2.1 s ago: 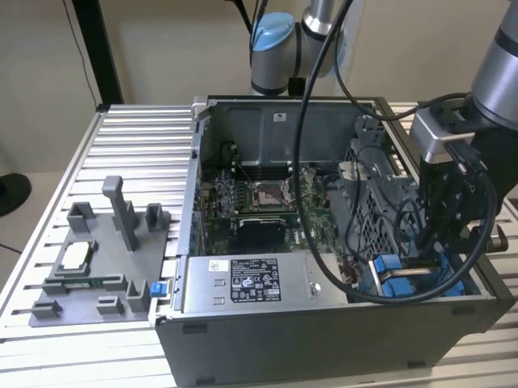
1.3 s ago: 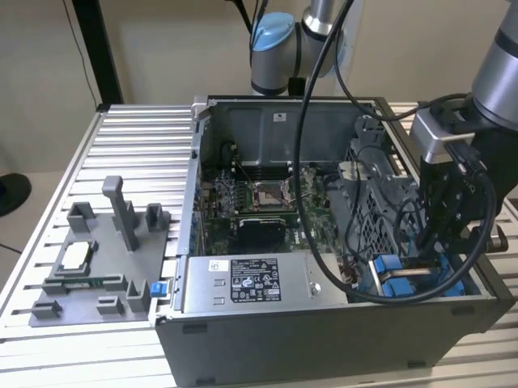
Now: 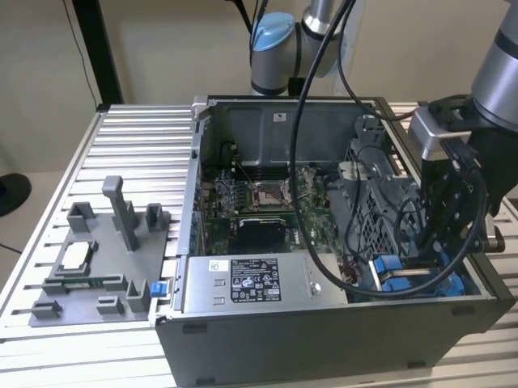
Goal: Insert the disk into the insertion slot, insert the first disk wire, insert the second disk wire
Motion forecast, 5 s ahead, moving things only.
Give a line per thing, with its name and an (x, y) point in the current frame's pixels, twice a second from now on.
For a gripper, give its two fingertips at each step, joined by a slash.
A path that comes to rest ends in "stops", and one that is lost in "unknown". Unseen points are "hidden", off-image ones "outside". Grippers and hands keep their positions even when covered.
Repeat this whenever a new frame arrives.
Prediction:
black two-finger gripper: (416, 248)/(422, 251) (416, 248)/(422, 252) (417, 249)/(422, 252) (417, 250)/(422, 253) (417, 250)/(422, 254) (416, 251)/(422, 255) (415, 251)/(423, 255) (417, 248)/(427, 252) (420, 244)/(432, 249) (422, 240)/(436, 247) (428, 239)/(441, 247)

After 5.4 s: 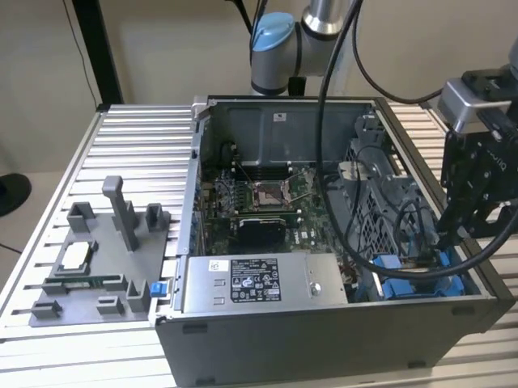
black disk data cable: (418, 213) (418, 213) (418, 213) (418, 213) (418, 213) (417, 213) (417, 213) (417, 213) (417, 212) (417, 207) (416, 202)
black two-finger gripper: (434, 241)/(444, 248) (443, 237)/(455, 246) (447, 235)/(460, 245) (443, 235)/(453, 244) (440, 235)/(449, 243) (439, 236)/(447, 243) (438, 236)/(445, 242) (436, 237)/(443, 242) (436, 237)/(441, 241) (437, 232)/(443, 236) (436, 226)/(442, 230)

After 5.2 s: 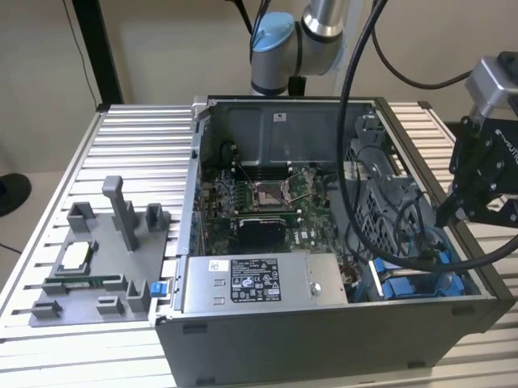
black disk data cable: (415, 200) (409, 197) (403, 196) (397, 196) (396, 199) (396, 202) (395, 206) stops
black two-finger gripper: (435, 224)/(440, 228) (427, 223)/(433, 227) (418, 223)/(424, 227) (409, 224)/(414, 228) (409, 228)/(415, 232) (410, 232)/(415, 237) (410, 237)/(416, 241) (410, 238)/(416, 242) (410, 238)/(416, 242) (411, 239)/(417, 243) (413, 241)/(419, 245)

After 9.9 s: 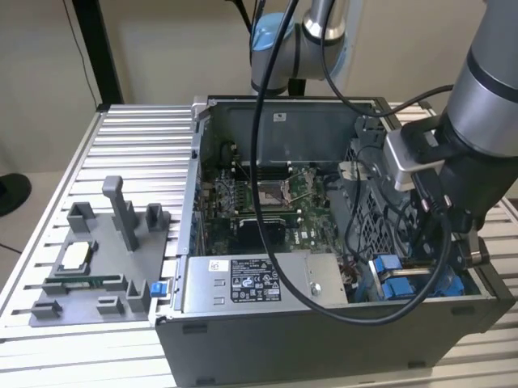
black two-finger gripper: (410, 251)/(415, 255) (409, 251)/(415, 255) (409, 252)/(415, 256) (408, 253)/(414, 257) (408, 253)/(413, 257) (407, 254)/(413, 258) (406, 254)/(413, 258) (408, 250)/(419, 256) (412, 243)/(428, 250) (419, 233)/(436, 240) (420, 231)/(437, 238)

